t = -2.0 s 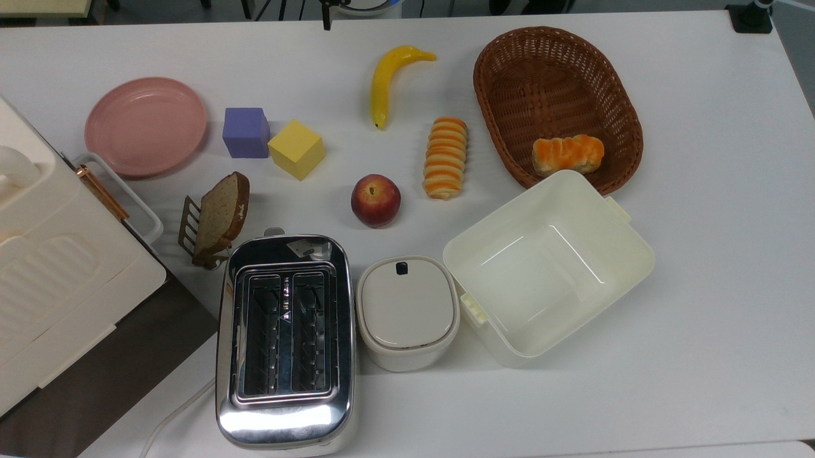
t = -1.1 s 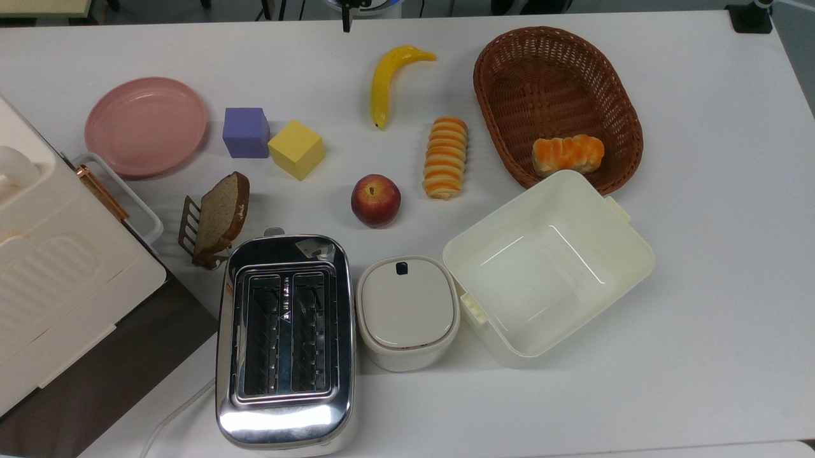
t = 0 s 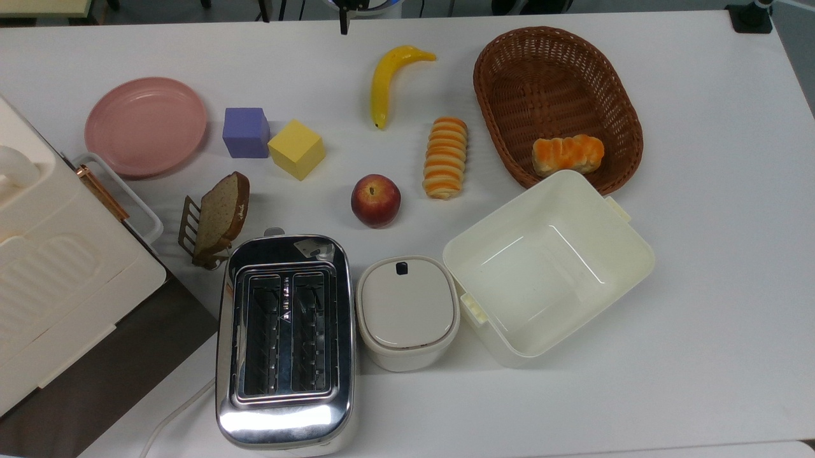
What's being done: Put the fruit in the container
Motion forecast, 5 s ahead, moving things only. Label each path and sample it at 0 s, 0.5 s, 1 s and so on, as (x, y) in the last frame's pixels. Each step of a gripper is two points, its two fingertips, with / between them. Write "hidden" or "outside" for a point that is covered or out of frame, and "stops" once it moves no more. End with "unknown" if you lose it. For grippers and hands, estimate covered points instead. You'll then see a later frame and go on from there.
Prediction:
red apple: (376, 200) (376, 200) (376, 200) (376, 200) (376, 200) (376, 200) (376, 200) (376, 200) (376, 200) (362, 204) (357, 206)
gripper: (271, 20)/(341, 31) (281, 40)/(349, 50) (332, 127)/(394, 134) (341, 152)/(401, 159) (335, 160)/(392, 167) (323, 164)/(378, 171) (336, 165)/(391, 170) (345, 173)/(400, 176) (346, 183)/(400, 185) (332, 193)/(386, 195) (336, 195)/(380, 197)

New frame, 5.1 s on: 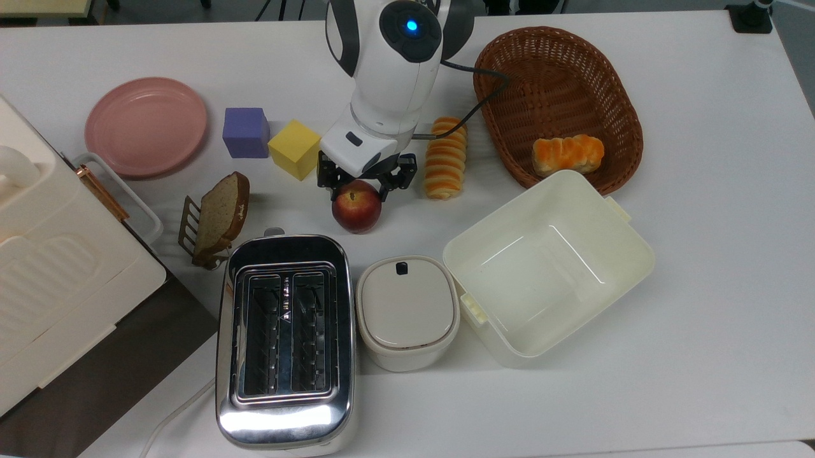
red apple: (357, 206) (355, 204) (376, 181) (449, 171) (517, 196) (532, 222) (527, 232) (528, 244) (534, 282) stops
gripper: (336, 195)/(380, 197) (336, 195)/(380, 196) (341, 167)/(389, 171) (422, 153)/(473, 153) (502, 191)/(549, 182) (508, 220)/(552, 209) (505, 228)/(547, 217) (500, 226)/(553, 214) (495, 227)/(549, 216) (378, 45)/(446, 62) outside/(314, 6)

